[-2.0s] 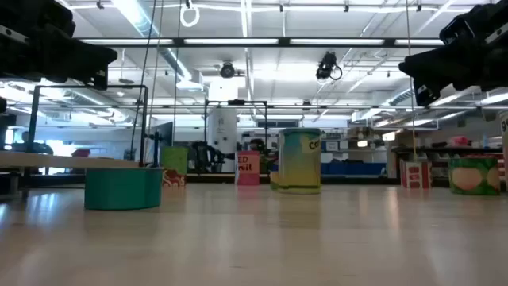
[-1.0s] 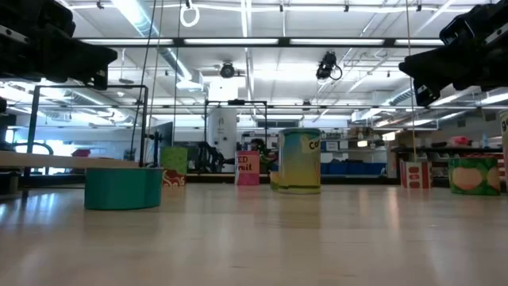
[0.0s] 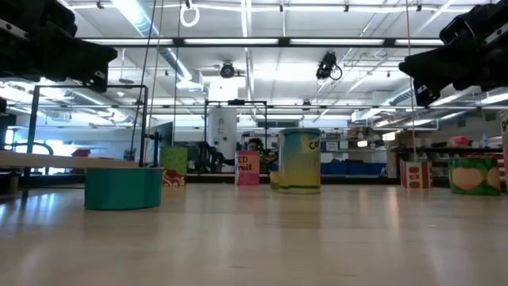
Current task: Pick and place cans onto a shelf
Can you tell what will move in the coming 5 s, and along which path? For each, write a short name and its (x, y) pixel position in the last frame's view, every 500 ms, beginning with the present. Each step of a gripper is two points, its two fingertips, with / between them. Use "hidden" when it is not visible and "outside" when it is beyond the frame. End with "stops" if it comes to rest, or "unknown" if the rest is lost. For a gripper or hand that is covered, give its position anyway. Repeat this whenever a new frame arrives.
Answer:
green labelled can: (174, 167) (174, 167) (174, 167) (174, 167) (174, 167) (180, 167) (185, 164) (188, 85) (121, 30) (49, 55) (26, 122)
robot's left gripper: (117, 56)/(114, 54) (122, 2)/(121, 1) (172, 26)/(173, 24) (157, 101)/(176, 98) (159, 143)/(175, 140) (159, 157)/(176, 154) (175, 153)/(176, 153) (192, 76)/(193, 75) (105, 2)/(105, 1) (50, 60)/(50, 60) (41, 105)/(41, 104)
robot's right gripper: (402, 64)/(398, 68) (402, 63)/(398, 68) (402, 62)/(398, 67) (402, 62)/(398, 67) (402, 62)/(398, 67) (402, 63)/(398, 67) (402, 54)/(398, 59) (401, 40)/(397, 44) (410, 5)/(405, 11) outside/(403, 5) outside

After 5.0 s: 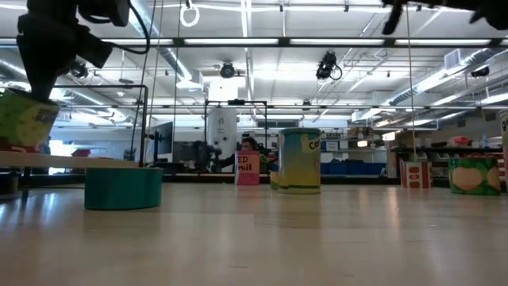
green labelled can: (26, 122) (11, 123) (14, 126) stops
pink mixed fruit can: (248, 168) (248, 168) (248, 168) (248, 168) (246, 168) (221, 137) (196, 113) (190, 148) (187, 162) stops
robot's left gripper: (41, 105)/(41, 104) (28, 105)/(26, 105) (63, 77)/(64, 74) (88, 40)/(91, 32) (94, 39)/(97, 32) (110, 12)/outside outside outside (178, 49)/(179, 20) (172, 109)/(159, 102) (179, 139)/(167, 136)
robot's right gripper: outside (280, 8)/(284, 20) (245, 86)/(251, 88) (237, 140)/(242, 139) (241, 155)/(243, 154) (228, 122)/(228, 122) (184, 96)/(184, 96) (178, 117)/(180, 117) outside/(302, 20) outside outside

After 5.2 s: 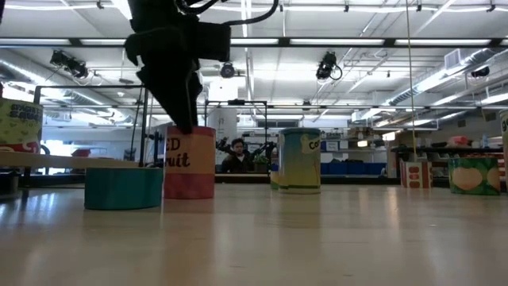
green labelled can: (17, 126) (17, 126) (18, 126) (18, 126) (18, 126) (18, 126) (18, 126) (18, 126) (18, 126) (21, 126) (38, 126)
pink mixed fruit can: (190, 162) (189, 162) (157, 95) (85, 100) (76, 119) (84, 127) (90, 127) (94, 128) (96, 129) (96, 129) (100, 129)
robot's left gripper: (197, 136)/(191, 133) (201, 151)/(202, 152) (171, 96)/(189, 84) (71, 90)/(104, 94) (70, 115)/(106, 122) (79, 118)/(115, 125) (77, 118)/(117, 125) (72, 78)/(109, 86) (21, 89)/(61, 97) (28, 111)/(69, 113) (46, 106)/(86, 104)
robot's right gripper: outside outside outside/(334, 5) outside/(333, 6) outside/(338, 2) outside/(342, 6) outside/(341, 10) stops

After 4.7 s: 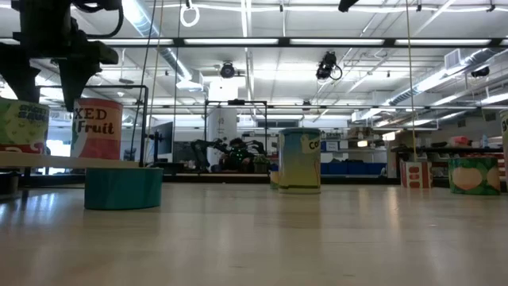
green labelled can: (23, 126) (47, 126) (58, 126) (49, 127) (40, 127) stops
pink mixed fruit can: (96, 129) (103, 129) (107, 130) (95, 129) (83, 129) stops
robot's left gripper: (32, 114)/(73, 114) (48, 106)/(87, 103) (72, 109)/(108, 103) (45, 108)/(82, 108) (43, 100)/(79, 99) (86, 101)/(119, 95) (94, 108)/(127, 99) (106, 107)/(138, 95) (161, 49)/(180, 22) outside outside
robot's right gripper: outside/(342, 10) outside/(343, 10) outside/(344, 10) outside/(344, 10) outside/(345, 11) outside/(345, 11) outside/(346, 12) outside/(349, 12) outside outside/(336, 6) outside

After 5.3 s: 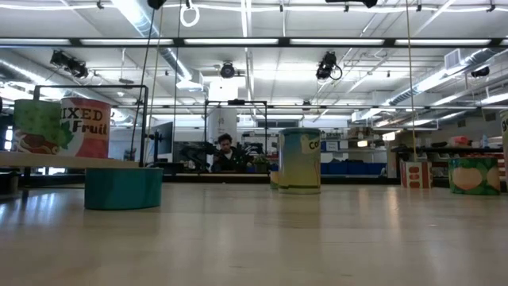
robot's left gripper: outside outside outside outside outside outside outside outside (269, 1)/outside (269, 105)/(290, 86) (275, 142)/(292, 133)
robot's right gripper: outside outside outside outside outside outside outside outside outside outside outside/(346, 0)

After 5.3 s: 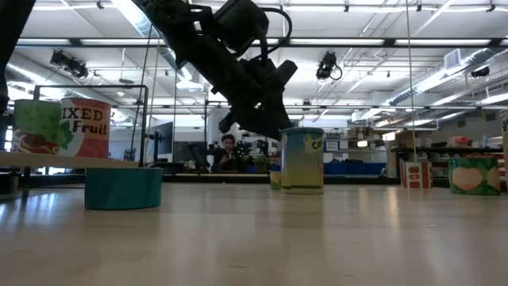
yellow and blue corn can: (302, 160) (289, 111) (132, 34) (61, 43) (20, 76) hidden hidden hidden hidden hidden hidden
robot's left gripper: (283, 140)/(292, 135) (288, 98)/(288, 97) outside (22, 39)/(22, 39) (6, 50)/(5, 50) (8, 65)/(8, 65) outside outside outside outside outside

